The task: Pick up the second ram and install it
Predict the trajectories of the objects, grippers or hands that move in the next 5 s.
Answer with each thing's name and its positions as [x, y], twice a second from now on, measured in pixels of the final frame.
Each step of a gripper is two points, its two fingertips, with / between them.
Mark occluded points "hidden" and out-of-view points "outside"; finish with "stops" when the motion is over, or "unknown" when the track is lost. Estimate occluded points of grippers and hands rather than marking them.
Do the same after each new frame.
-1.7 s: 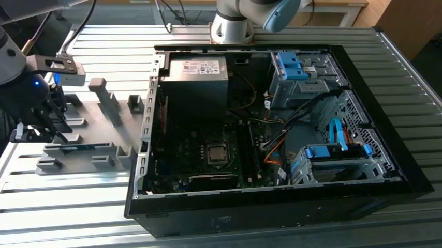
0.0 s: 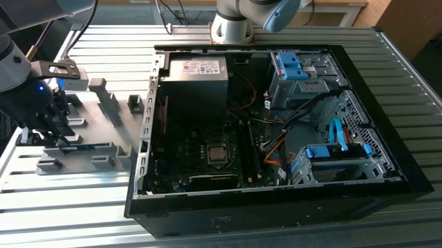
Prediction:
gripper: [70, 136]/[66, 145] [71, 135]/[66, 147] [72, 136]/[67, 148] [73, 137]/[68, 149] [73, 137]/[69, 149] [73, 137]/[69, 149] [74, 138]/[69, 150] [74, 139]/[70, 151] [76, 140]/[72, 152] stops

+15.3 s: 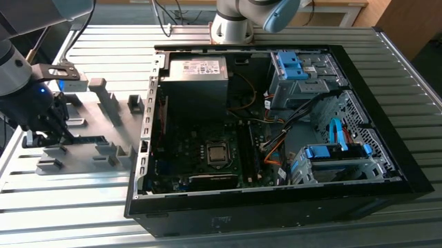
dark green RAM stick: [70, 141] [70, 140] [69, 140] [69, 140] [69, 140] [68, 138] [67, 137] [65, 135] [63, 133] [62, 131] [60, 128]
gripper: [70, 141]/[69, 143] [69, 141]/[69, 142] [69, 140]/[68, 142] [69, 140]/[68, 142] [69, 140]/[68, 141] [68, 139]/[67, 141] [66, 137]/[66, 139] [65, 136]/[64, 137] [63, 134]/[62, 136] [61, 132]/[60, 133] [59, 129]/[58, 131]

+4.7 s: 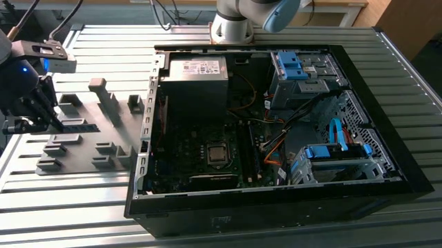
dark green RAM stick: [61, 130] [59, 127] [57, 124] [55, 121] [50, 117] [46, 112] [42, 107] [38, 103] [30, 94] [24, 88] [21, 84]
gripper: [60, 131]/[59, 132] [58, 128]/[57, 130] [55, 126]/[55, 128] [52, 122]/[51, 124] [49, 119]/[48, 121] [45, 115]/[44, 117] [40, 110]/[39, 112] [35, 104]/[34, 106] [29, 98]/[28, 100] [22, 91]/[21, 93] [16, 85]/[15, 87]

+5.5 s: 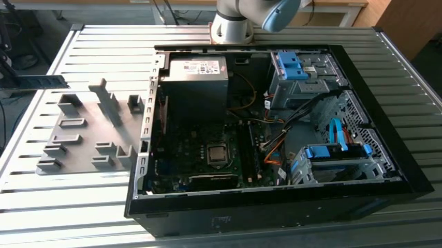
dark green RAM stick: [19, 82] [26, 82] [32, 82] [39, 81] [46, 81] [55, 81] [64, 80] [72, 80] [84, 80] [97, 80] [110, 79]
gripper: [16, 85]/[15, 87] [21, 85]/[20, 87] [29, 84]/[28, 86] [36, 84]/[35, 86] [44, 84]/[43, 86] [52, 83]/[51, 85] [60, 83]/[60, 85] [70, 83]/[69, 85] [82, 82]/[81, 84] [94, 82]/[94, 84] [108, 82]/[107, 84]

